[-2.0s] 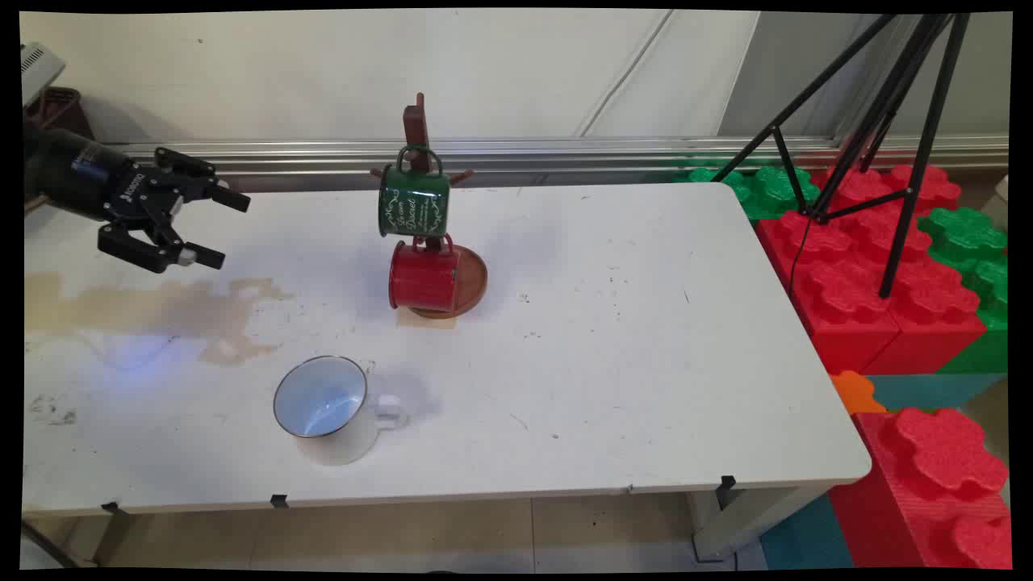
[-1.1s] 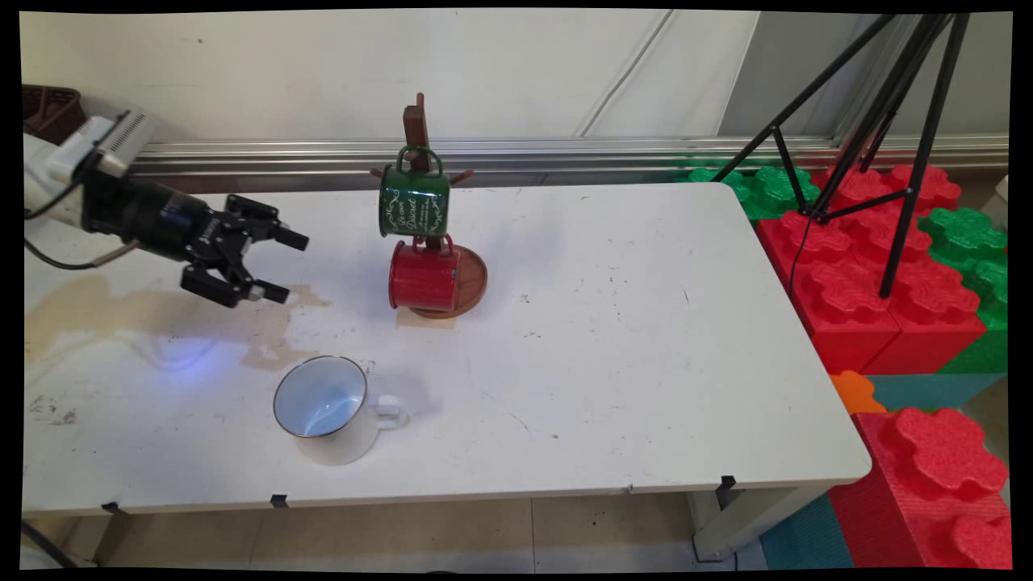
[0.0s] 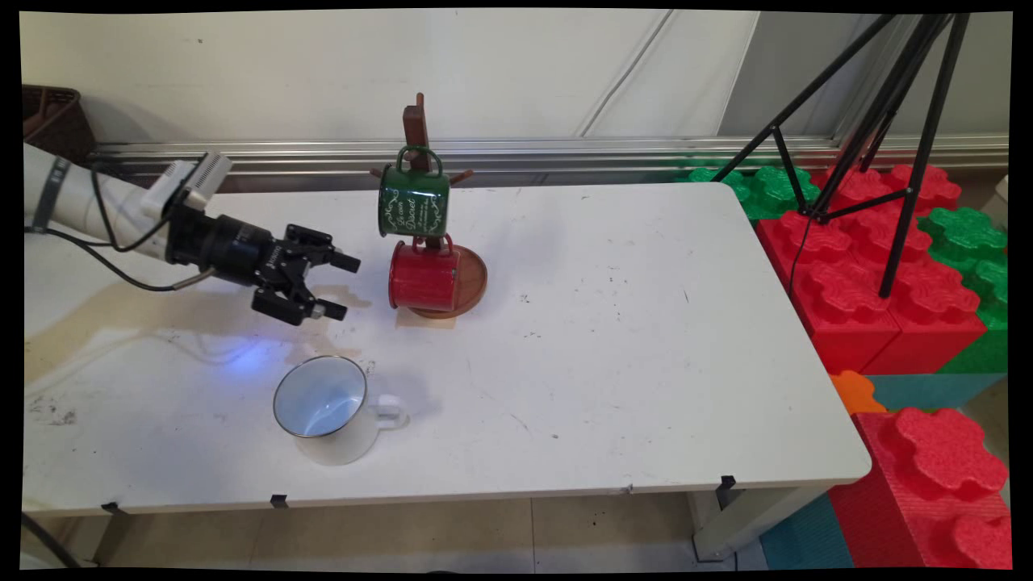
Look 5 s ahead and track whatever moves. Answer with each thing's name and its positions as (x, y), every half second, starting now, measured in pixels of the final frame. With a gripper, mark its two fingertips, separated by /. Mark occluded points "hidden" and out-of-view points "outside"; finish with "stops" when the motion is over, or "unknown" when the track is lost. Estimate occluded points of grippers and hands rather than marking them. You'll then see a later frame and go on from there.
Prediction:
red mug: (423, 276) (423, 276) (423, 276) (423, 276) (423, 275) (425, 271) (426, 270) (426, 272) (421, 279) (407, 288) (382, 295)
robot gripper: (358, 265)/(344, 313) (383, 272)/(372, 316) (407, 276)/(398, 318) (422, 276)/(416, 318) (430, 282)/(426, 314) (437, 295)/(436, 302) (437, 294)/(436, 300) (437, 296)/(436, 302) (432, 302)/(431, 308) (415, 311)/(414, 318) (389, 321)/(387, 327)

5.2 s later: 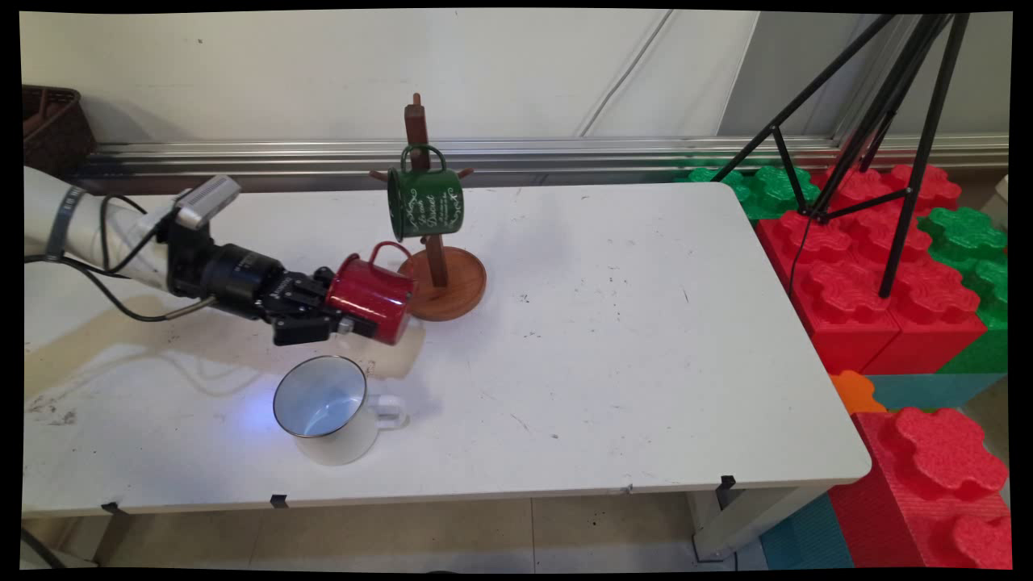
red mug: (370, 297) (341, 290) (303, 275) (264, 267) (238, 267) (226, 271) (223, 283) (227, 296) (236, 301) (240, 309) (245, 326)
robot gripper: (378, 324)/(374, 331) (343, 318)/(340, 325) (305, 307)/(302, 313) (268, 299)/(264, 305) (239, 300)/(236, 307) (224, 304)/(220, 310) (219, 316)/(215, 322) (220, 330)/(215, 335) (228, 335)/(224, 340) (230, 331)/(222, 346) (228, 299)/(203, 365)

